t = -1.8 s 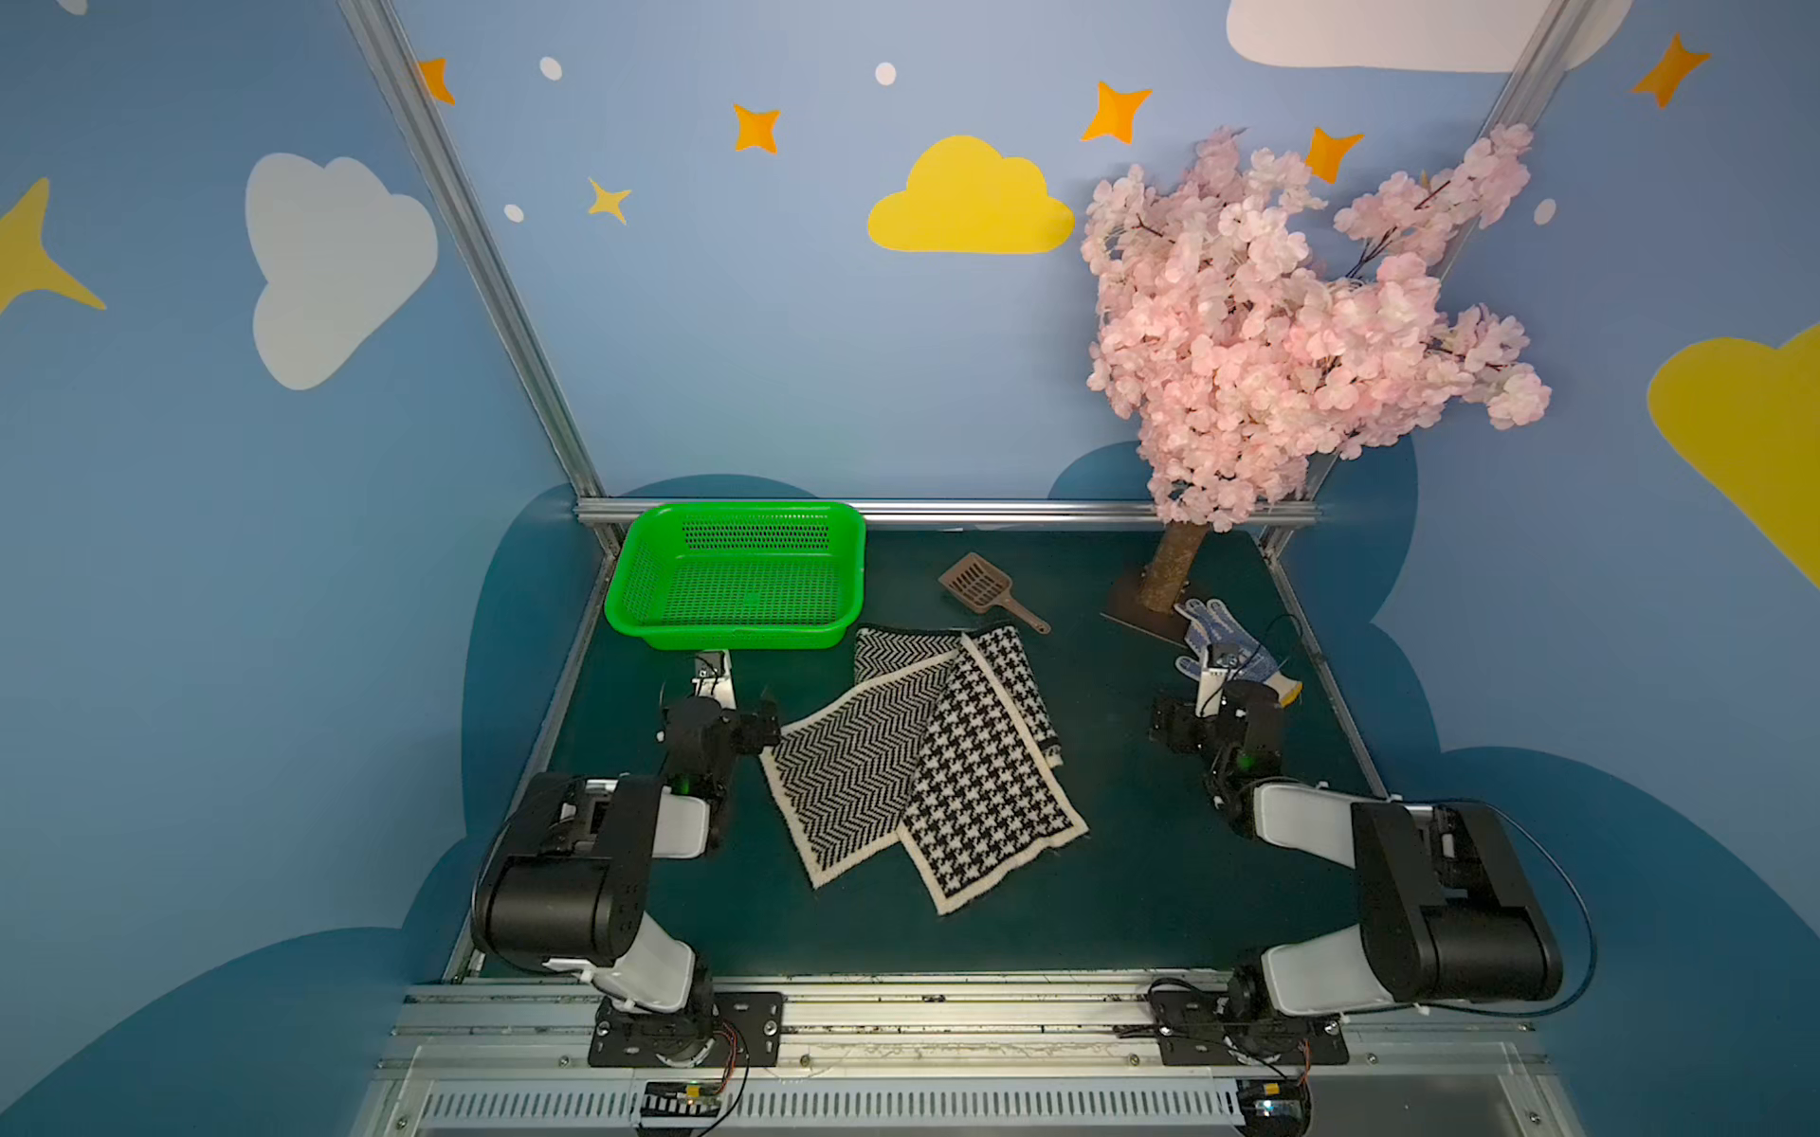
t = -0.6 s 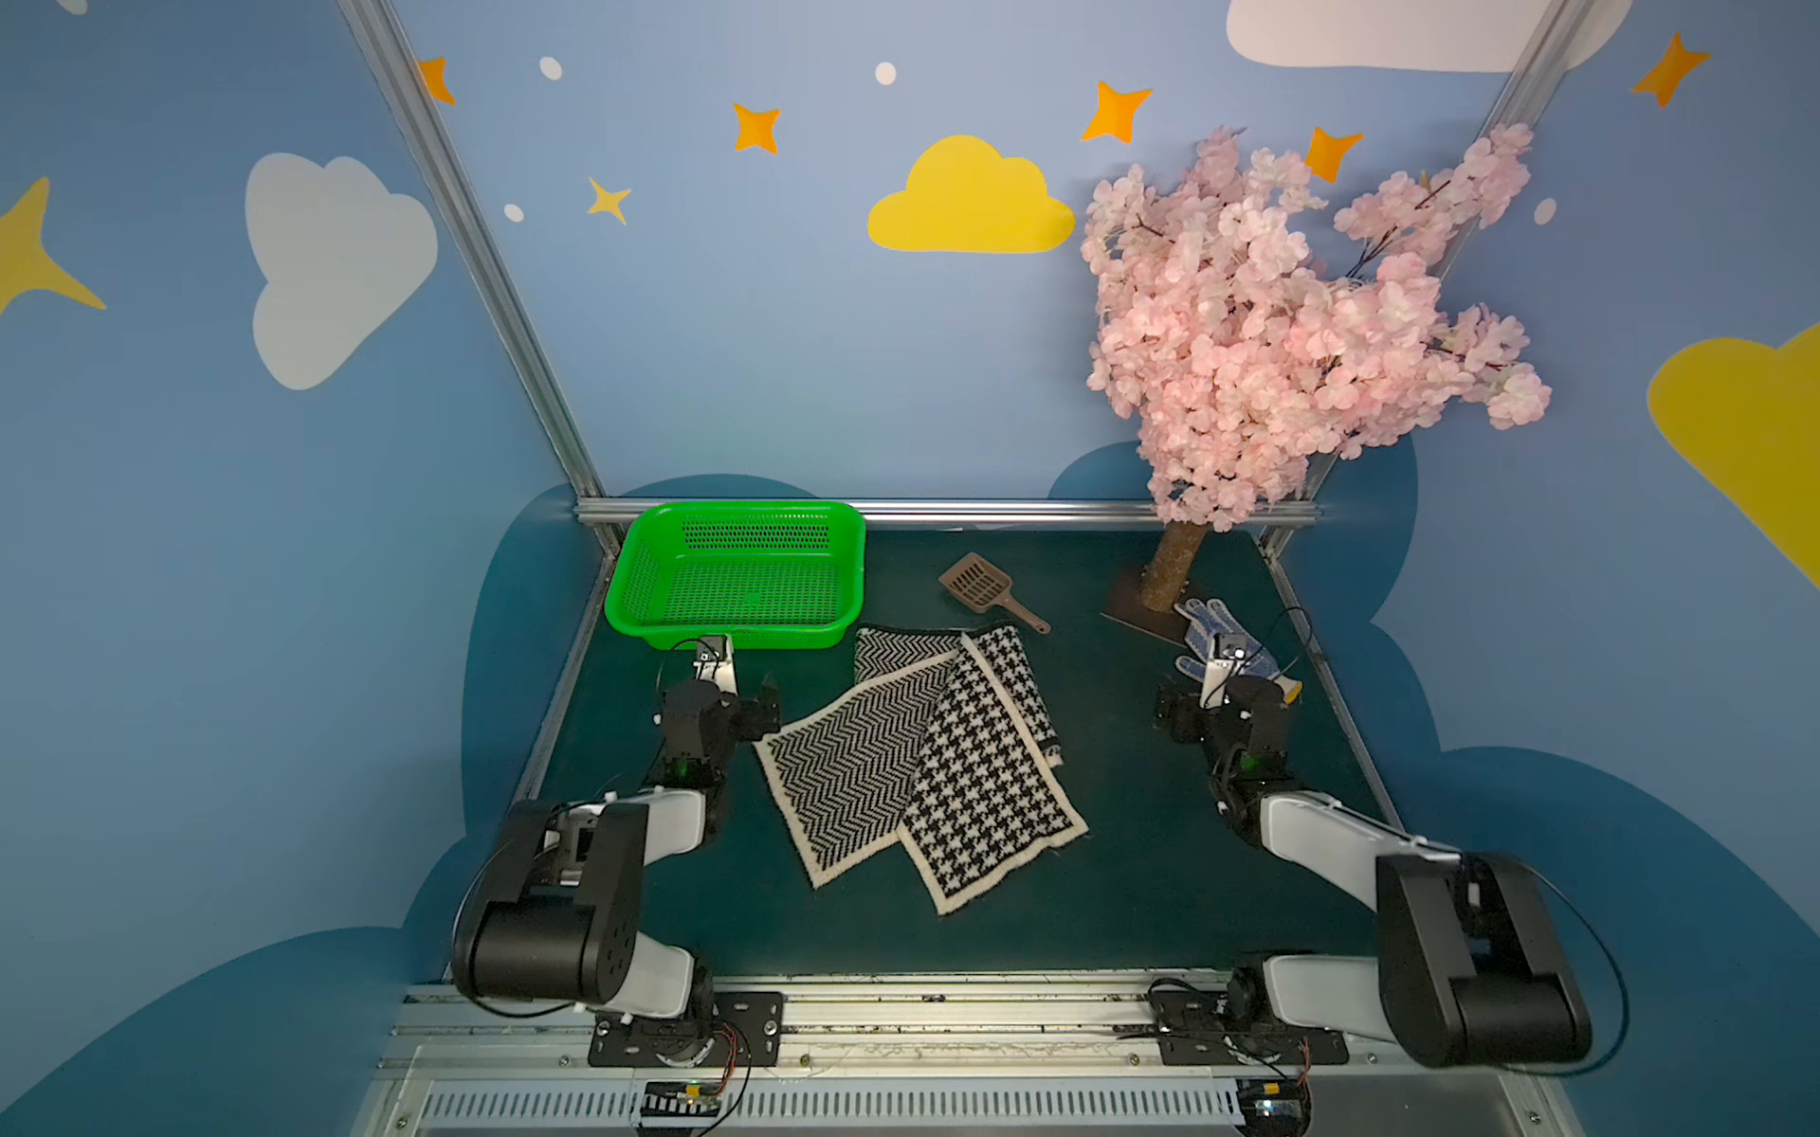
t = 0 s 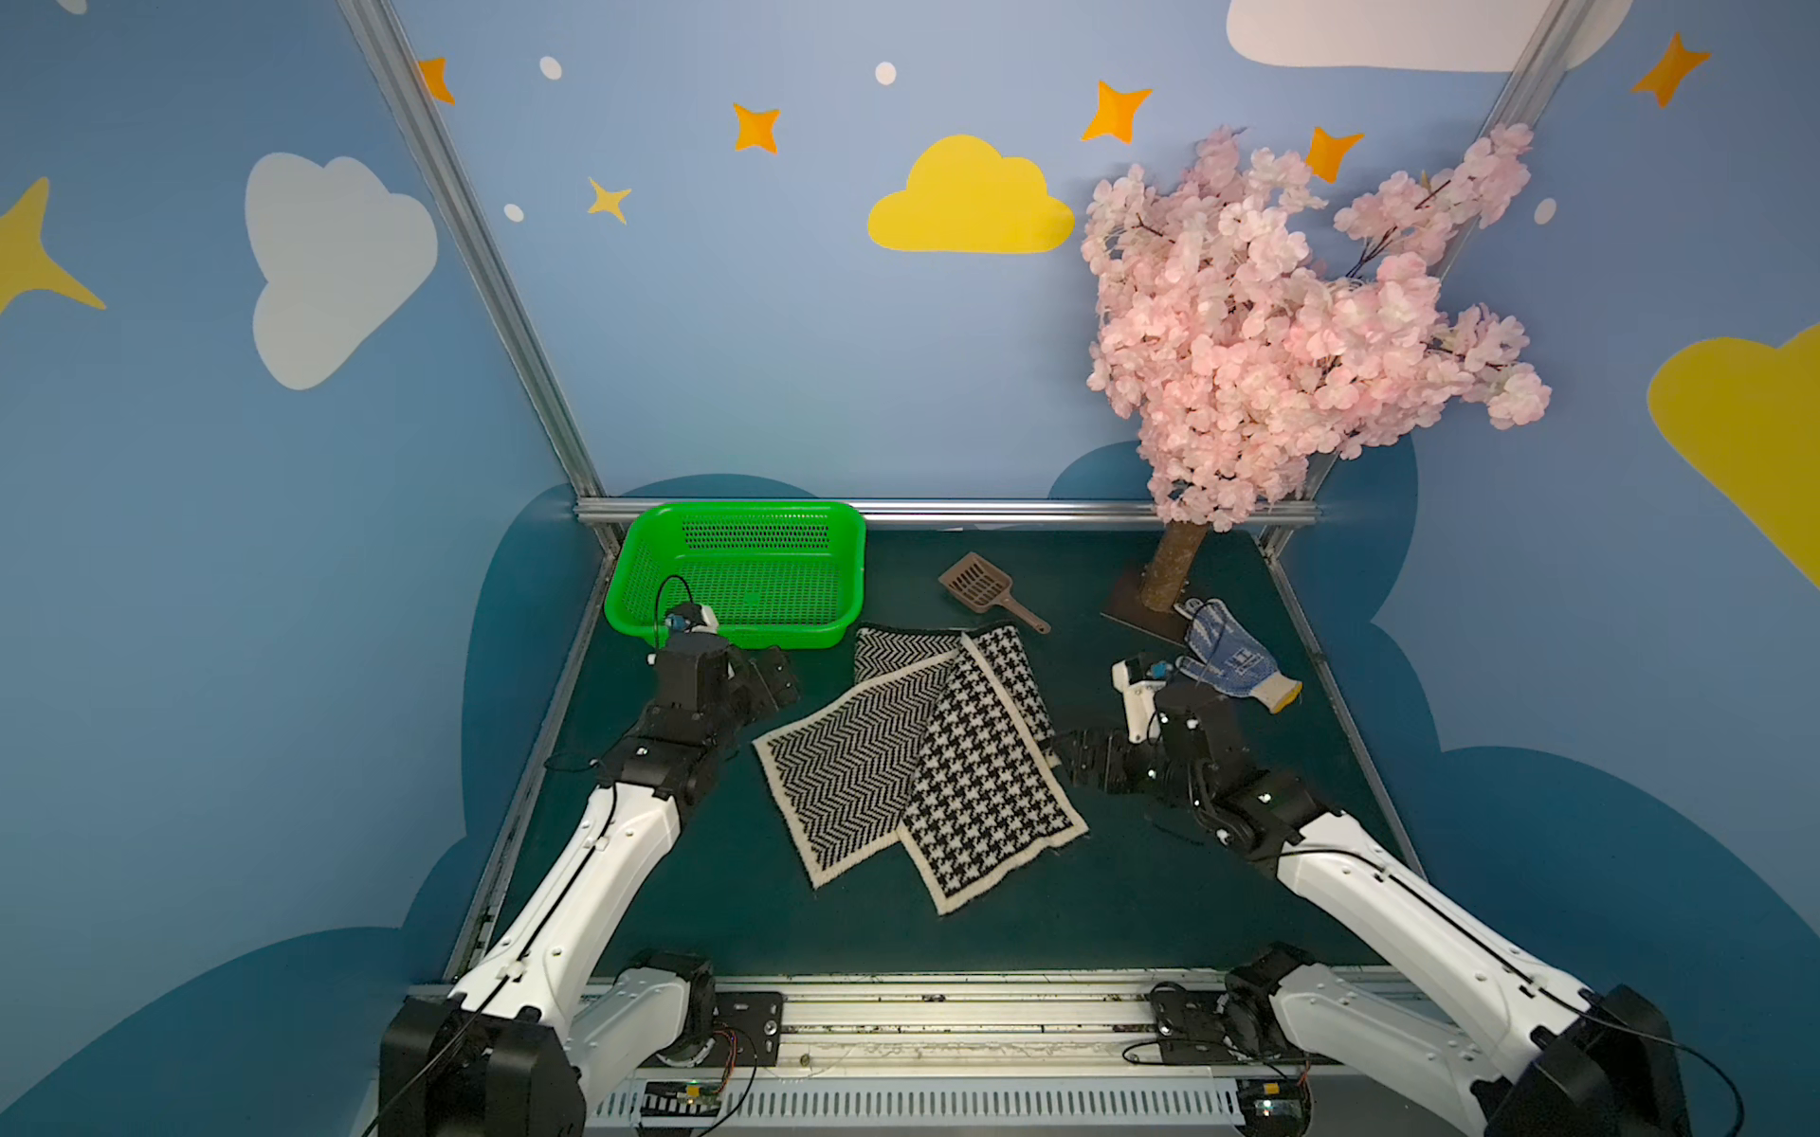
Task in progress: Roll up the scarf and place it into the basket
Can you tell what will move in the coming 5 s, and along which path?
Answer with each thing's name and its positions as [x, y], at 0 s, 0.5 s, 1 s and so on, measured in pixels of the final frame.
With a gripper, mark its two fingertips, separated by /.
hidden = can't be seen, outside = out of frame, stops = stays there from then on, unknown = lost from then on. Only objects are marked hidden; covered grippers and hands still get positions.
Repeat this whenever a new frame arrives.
black and white patterned scarf: [924, 759] [924, 759] [924, 759] [924, 759] [924, 759] [927, 759] [935, 756] [945, 749] [978, 737] [998, 731] [1013, 740]
left gripper: [785, 657]/[793, 694] [790, 721]/[786, 757] [795, 756]/[784, 790] [799, 761]/[787, 788] [795, 769]/[786, 787] [791, 778]/[785, 787] [798, 774]/[792, 782] [804, 764]/[798, 772] [783, 719]/[777, 728] [732, 679]/[726, 687] [666, 669]/[660, 679]
right gripper: [1066, 736]/[1075, 779] [1040, 784]/[1043, 829] [1039, 788]/[1041, 834] [1021, 772]/[1031, 813] [1024, 782]/[1031, 806] [1048, 792]/[1052, 804] [1082, 783]/[1085, 795] [1102, 768]/[1105, 779] [1217, 731]/[1218, 742] [1348, 688]/[1349, 699] [1453, 655]/[1456, 666]

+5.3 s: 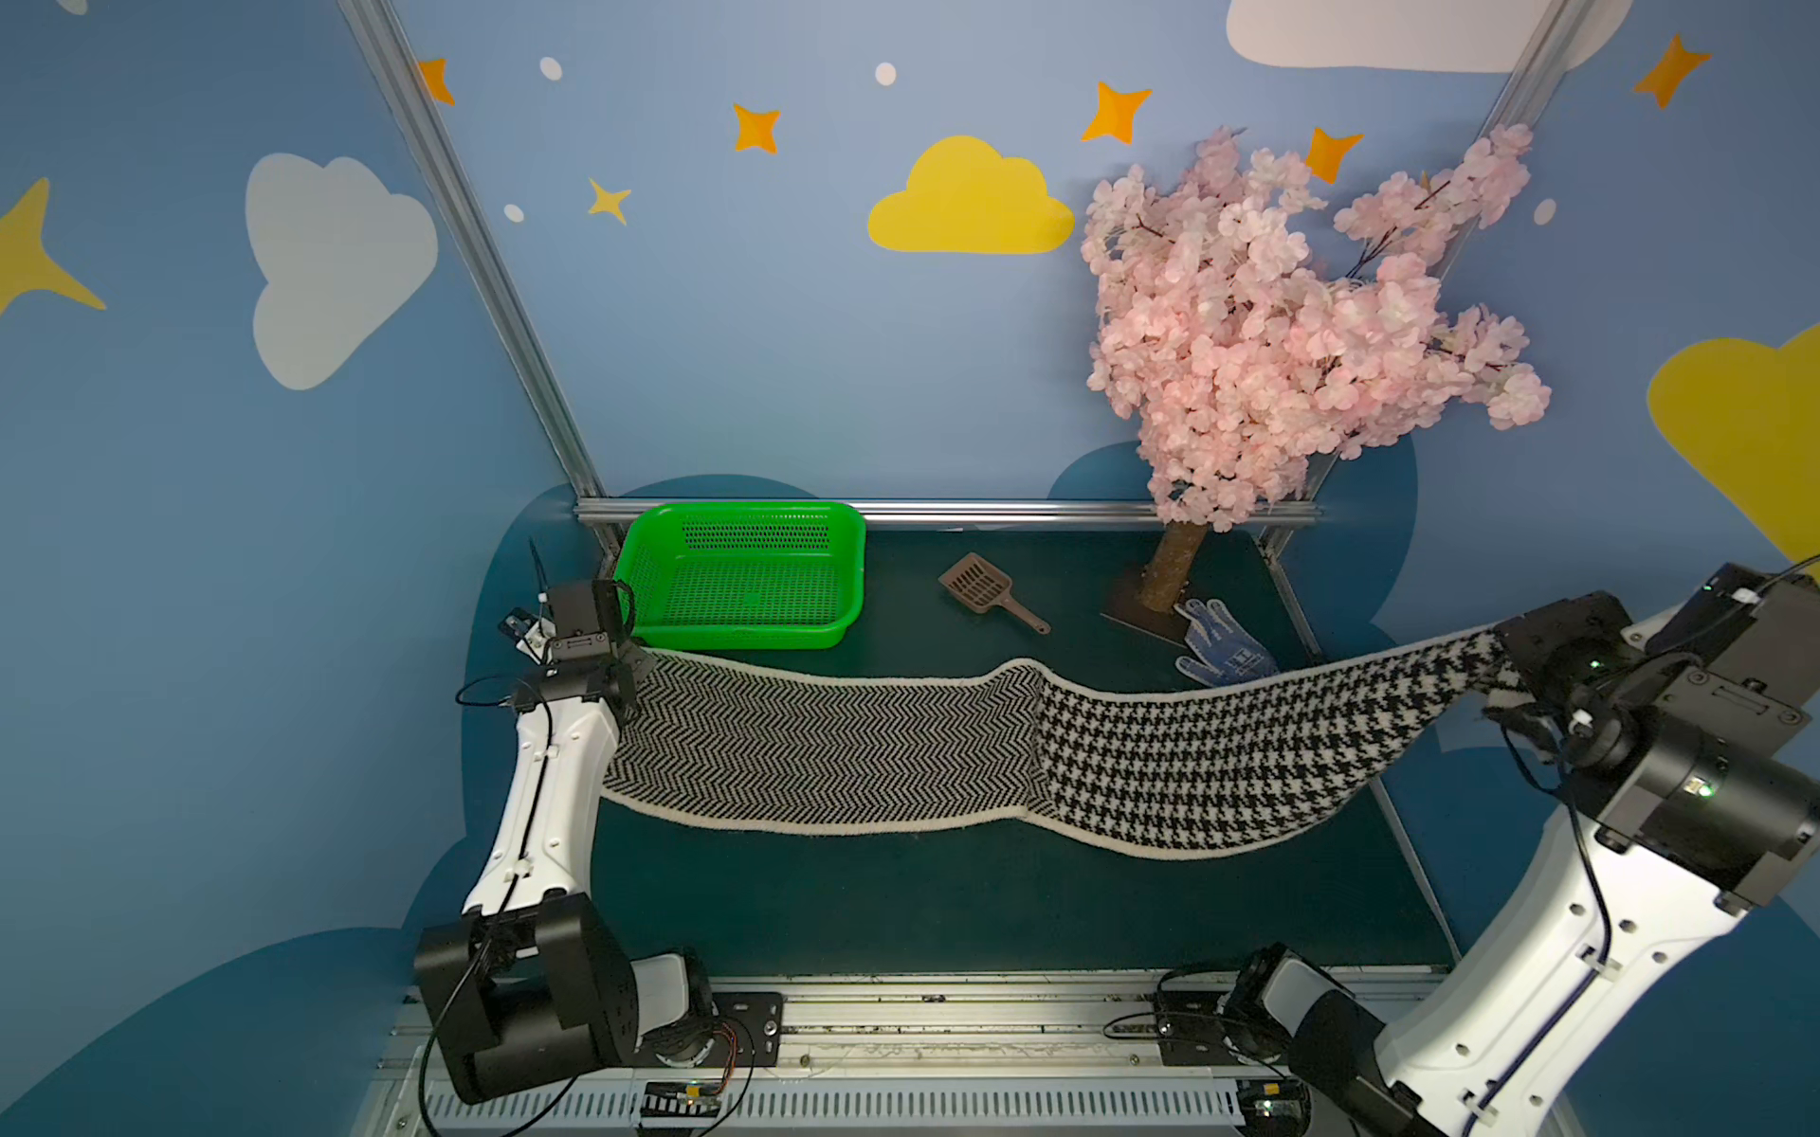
black and white patterned scarf: [1029, 750] [1028, 754] [1018, 756] [975, 758] [940, 757] [921, 752] stops
left gripper: [637, 674]/[631, 685] [724, 648]/[728, 674] [827, 644]/[836, 682] [996, 721]/[994, 766] [1155, 803]/[1146, 853] [1256, 843]/[1247, 899] [1270, 801]/[1265, 859] [1244, 743]/[1249, 797] [1213, 731]/[1225, 776] [1197, 727]/[1208, 756] [1179, 709]/[1187, 723]
right gripper: [1499, 642]/[1501, 654] [1459, 620]/[1462, 632] [1409, 604]/[1412, 616] [1316, 612]/[1318, 623] [1236, 618]/[1239, 629] [1194, 613]/[1197, 624] stops

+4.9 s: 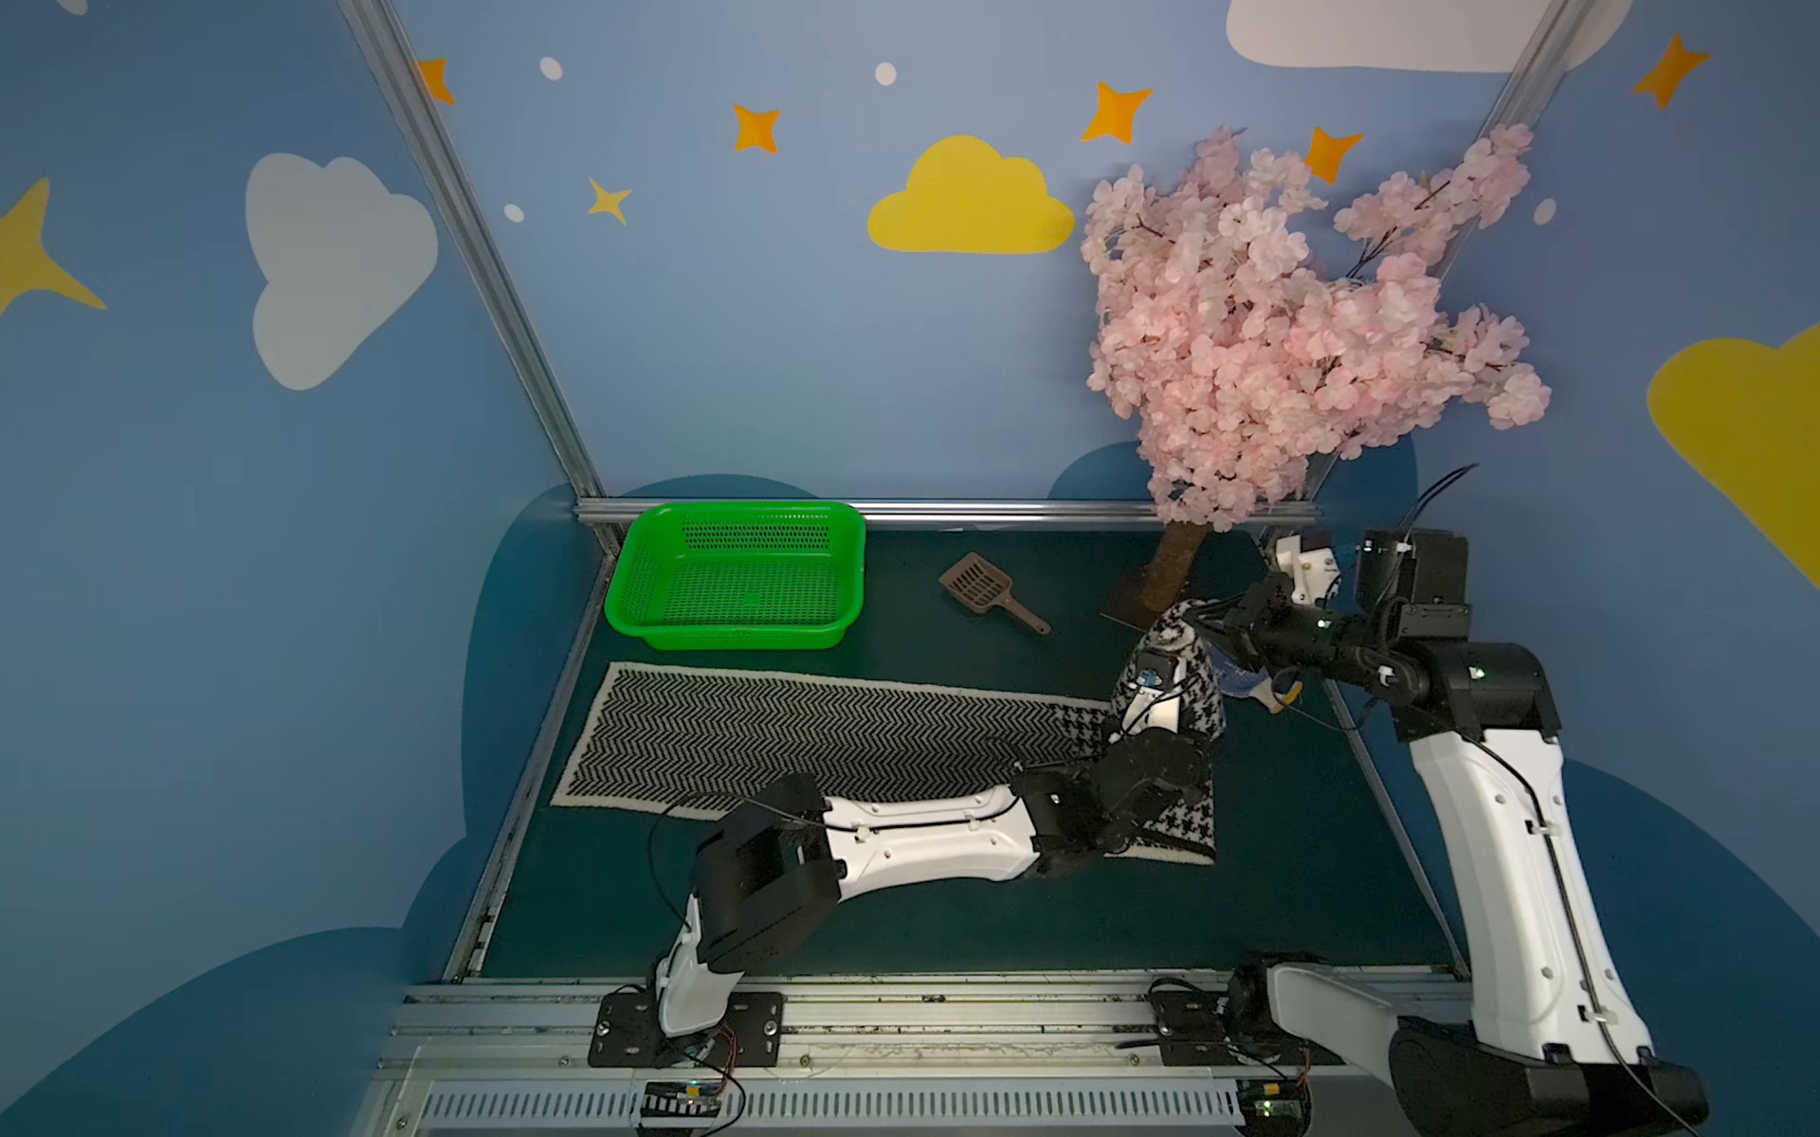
black and white patterned scarf: [916, 750] [912, 747] [893, 745] [856, 744] [851, 730] [831, 718] [823, 724] [846, 735] [901, 753] [943, 768] [970, 779]
left gripper: [1192, 725]/[1200, 739] [1096, 612]/[1099, 623] [946, 581]/[949, 592] [812, 587]/[815, 598] [833, 518]/[836, 529] [797, 487]/[799, 498] [781, 515]/[784, 527] [779, 565]/[782, 576] [786, 627]/[788, 639] [769, 677]/[772, 688] [762, 679]/[765, 691]
right gripper: [1189, 614]/[1192, 628] [1183, 601]/[1189, 638] [1185, 625]/[1194, 665] [1166, 695]/[1183, 743] [1118, 716]/[1133, 760] [1075, 722]/[1097, 759] [1047, 734]/[1072, 759] [1082, 745]/[1090, 754] [1158, 747]/[1164, 756] [1191, 751]/[1196, 760] [1206, 750]/[1211, 759]

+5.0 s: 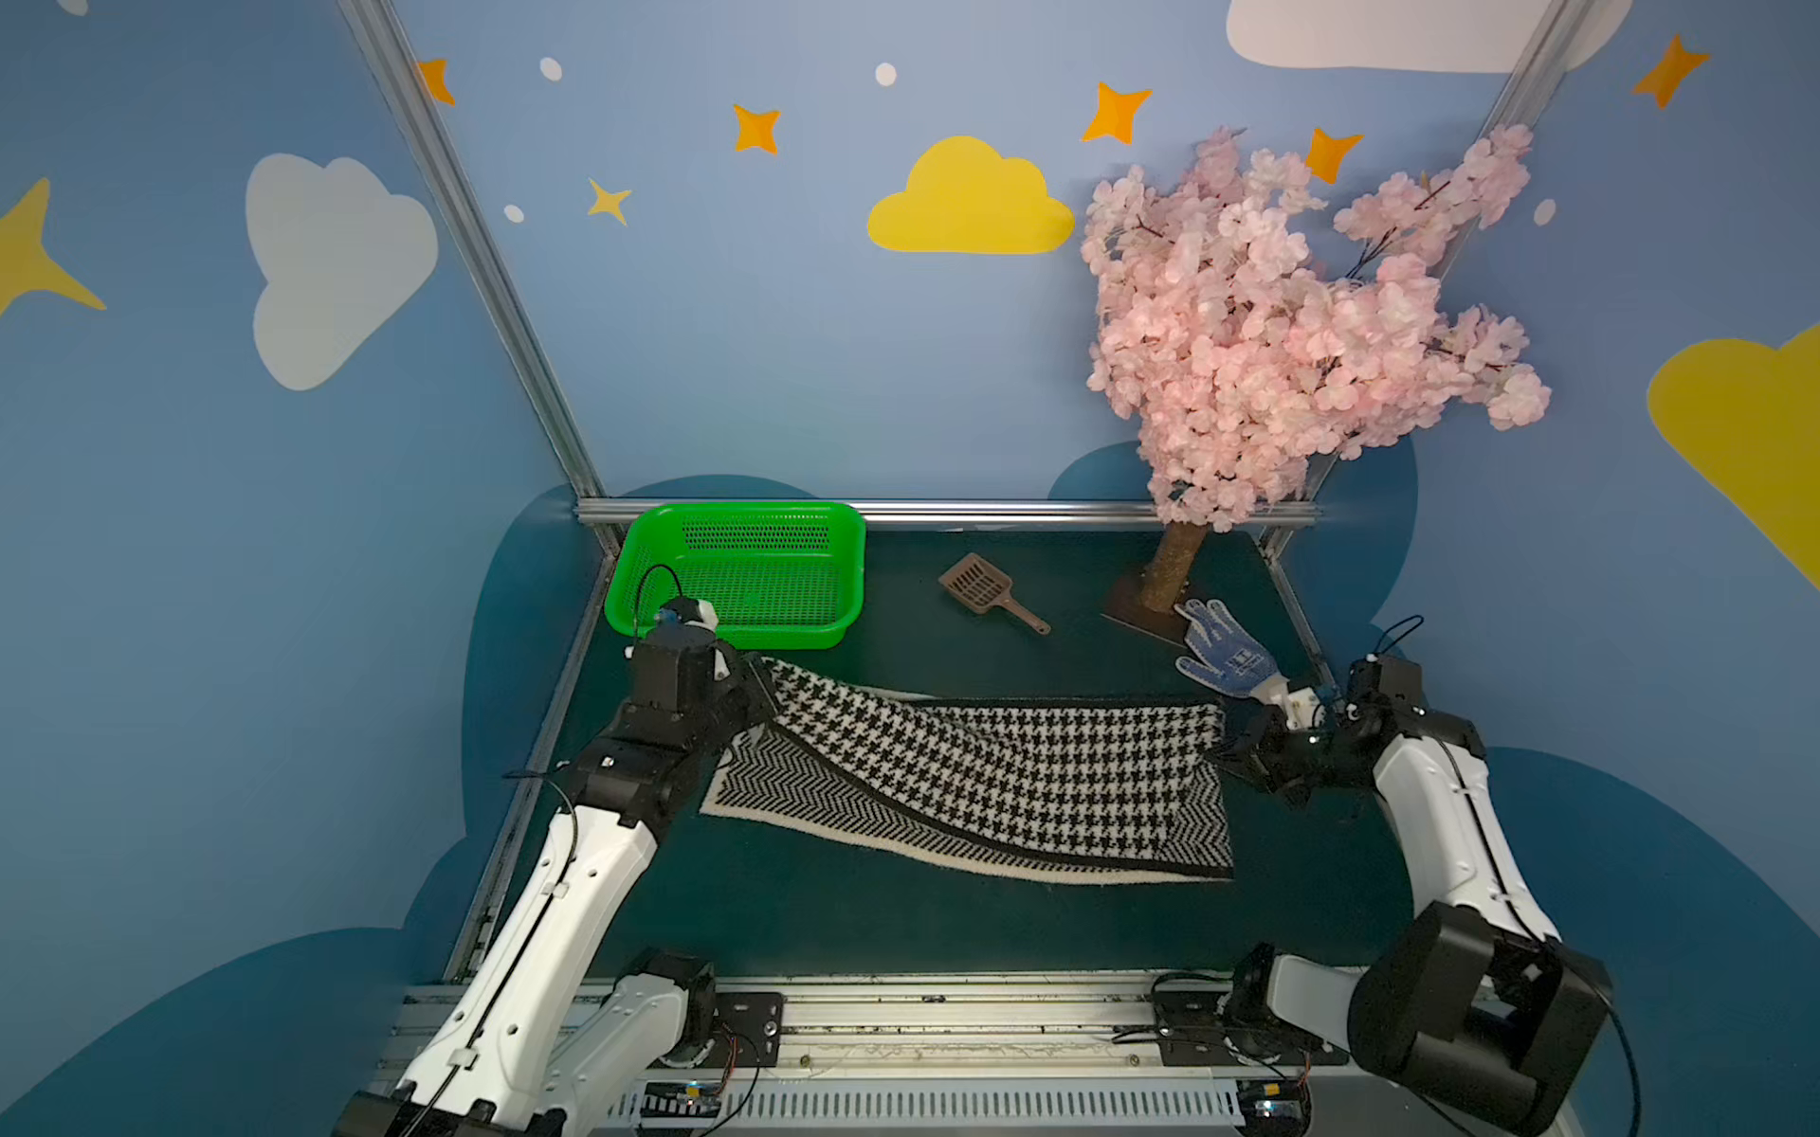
left gripper: [762, 679]/[765, 691] [759, 678]/[762, 689] [759, 697]/[762, 709] [759, 701]/[762, 713] [793, 605]/[796, 617] [762, 725]/[759, 739] [773, 716]/[759, 750] [753, 684]/[727, 723] [751, 688]/[726, 723] [759, 693]/[738, 725] [772, 674]/[748, 707]

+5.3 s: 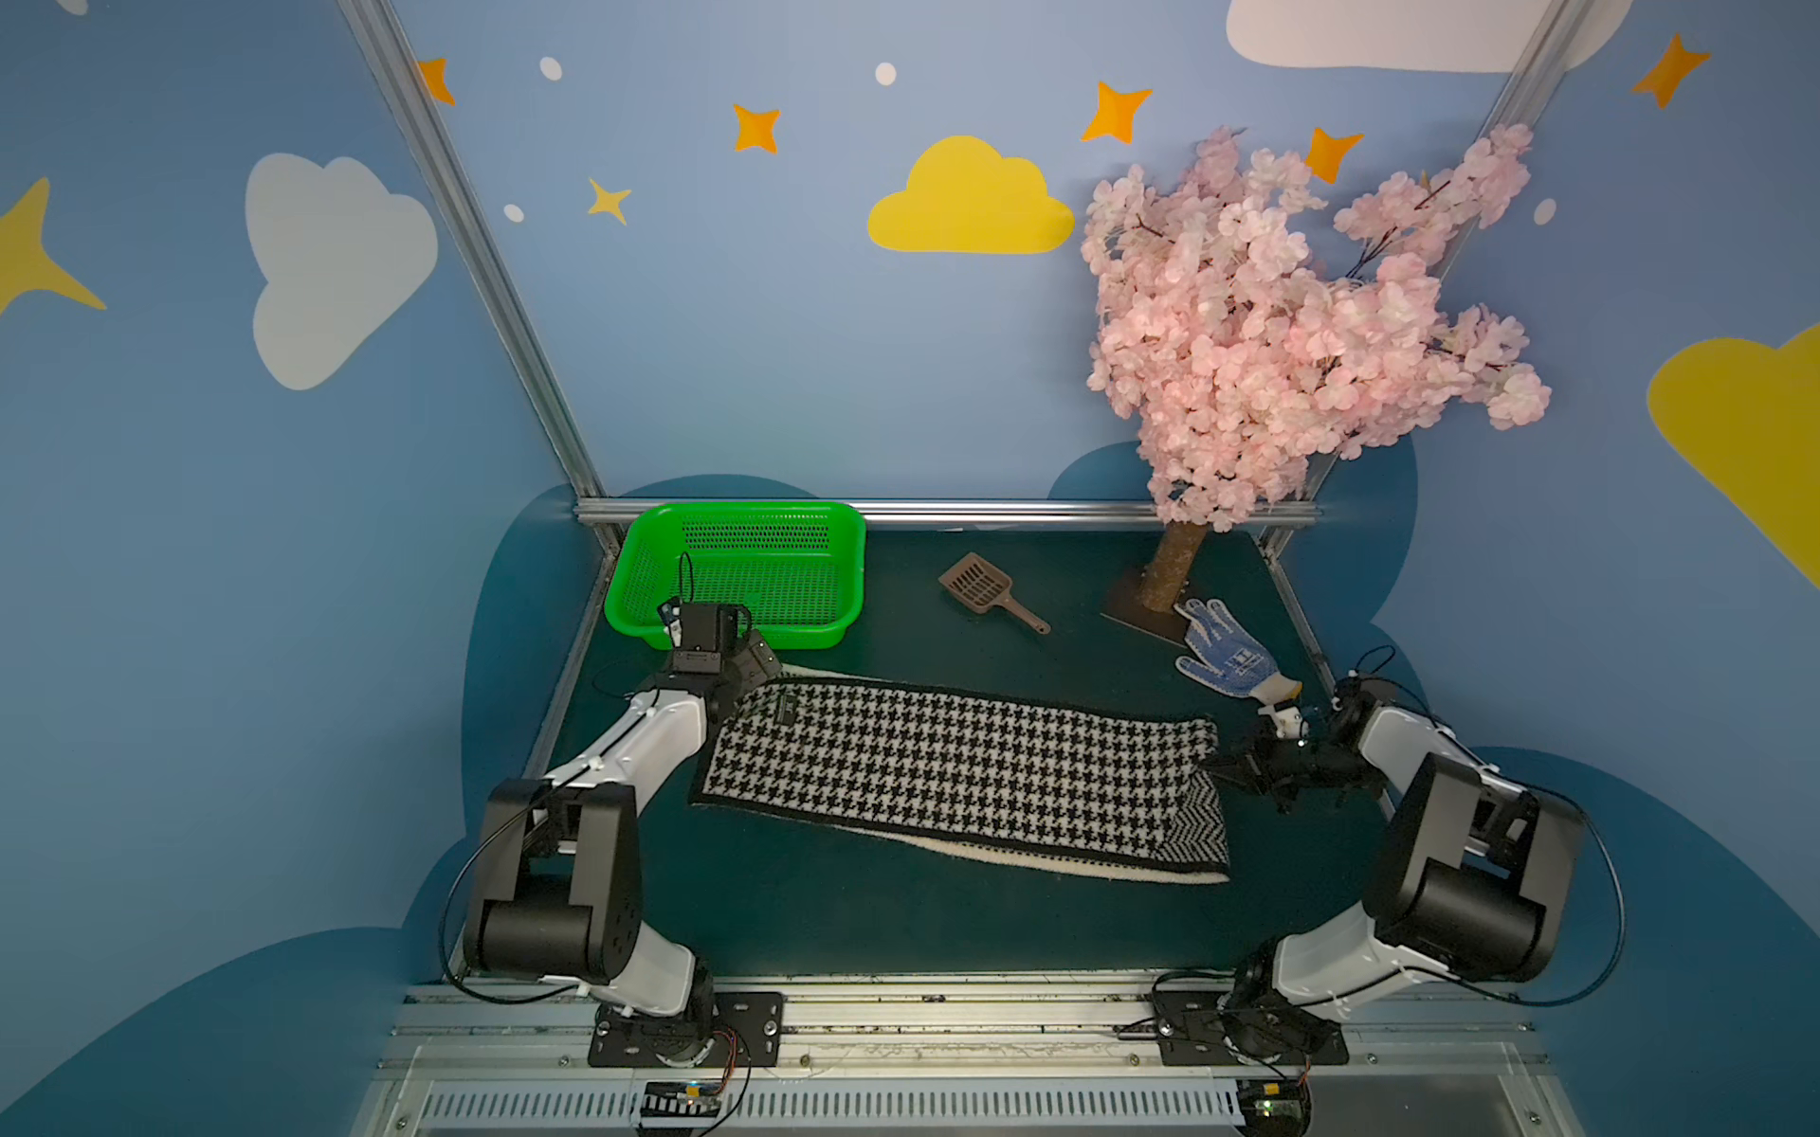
black and white patterned scarf: [961, 770] [963, 769] [982, 772] [987, 773] [987, 773] [987, 770] [999, 768] [1012, 787] stops
left gripper: [779, 662]/[754, 696] [774, 676]/[754, 705] [783, 673]/[766, 701] [784, 675]/[773, 705] [778, 674]/[776, 708] [816, 586]/[828, 620] [904, 683]/[899, 710] [929, 736]/[918, 765] [851, 741]/[835, 774] [781, 737]/[761, 766] [779, 745]/[762, 767]
right gripper: [1197, 756]/[1203, 765] [1201, 755]/[1207, 764] [1226, 762]/[1231, 770] [1231, 765]/[1237, 773] [1234, 765]/[1239, 773] [1228, 759]/[1234, 767] [1236, 747]/[1241, 756] stops

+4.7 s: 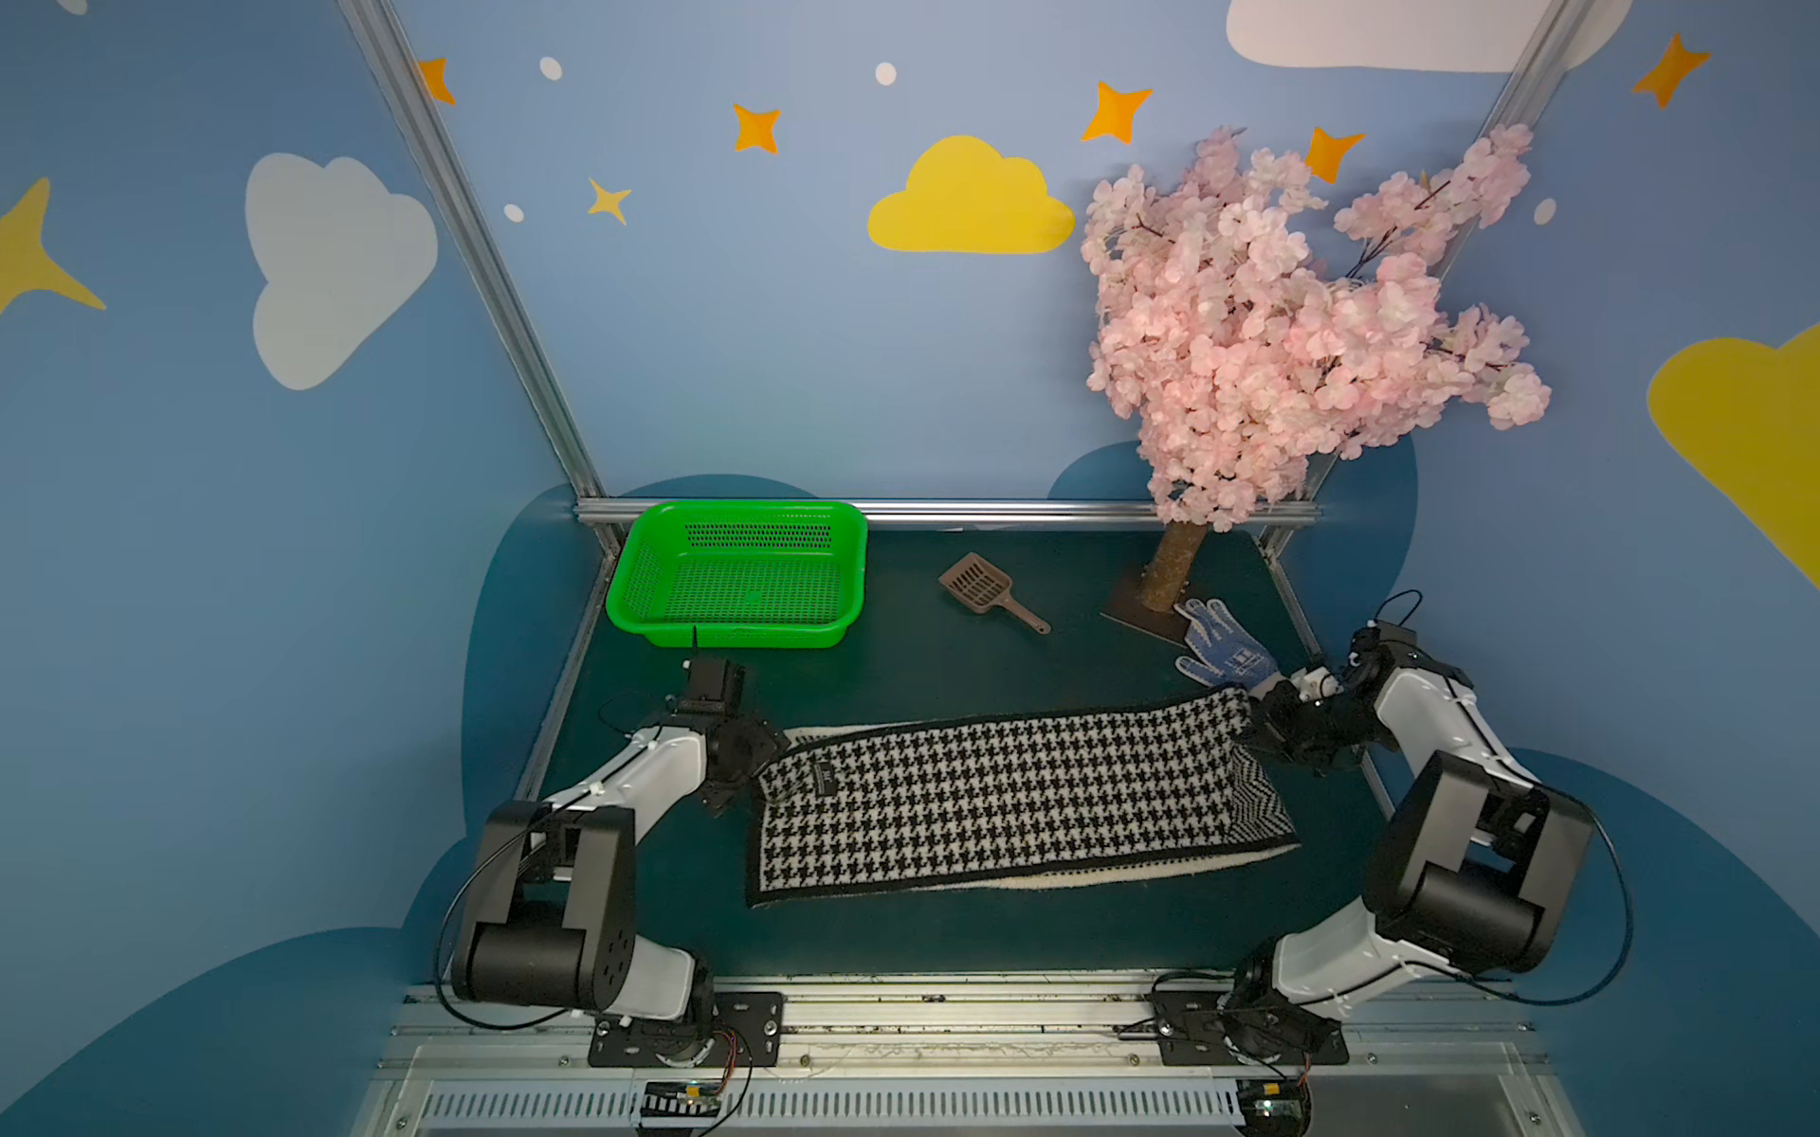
black and white patterned scarf: [1018, 799] [1018, 798] [1017, 795] [1010, 788] [1010, 787] [1022, 771] [1040, 745] [1026, 745] [1012, 748] [994, 751] [964, 753]
left gripper: [782, 745]/[762, 770] [778, 745]/[763, 764] [775, 739]/[764, 753] [769, 709]/[757, 726] [796, 688]/[773, 722] [975, 691]/[953, 725] [1099, 699]/[1077, 730] [1120, 689]/[1097, 723] [1041, 691]/[1017, 725] [888, 662]/[863, 697] [813, 677]/[791, 713]
right gripper: [1237, 733]/[1243, 742] [1236, 732]/[1242, 741] [1234, 731]/[1240, 739] [1234, 731]/[1240, 739] [1231, 728]/[1237, 736] [1206, 655]/[1212, 666] [1169, 634]/[1175, 645] [1132, 628]/[1137, 640] [1080, 633]/[1086, 644] [1001, 655]/[1007, 667] [907, 677]/[913, 688]

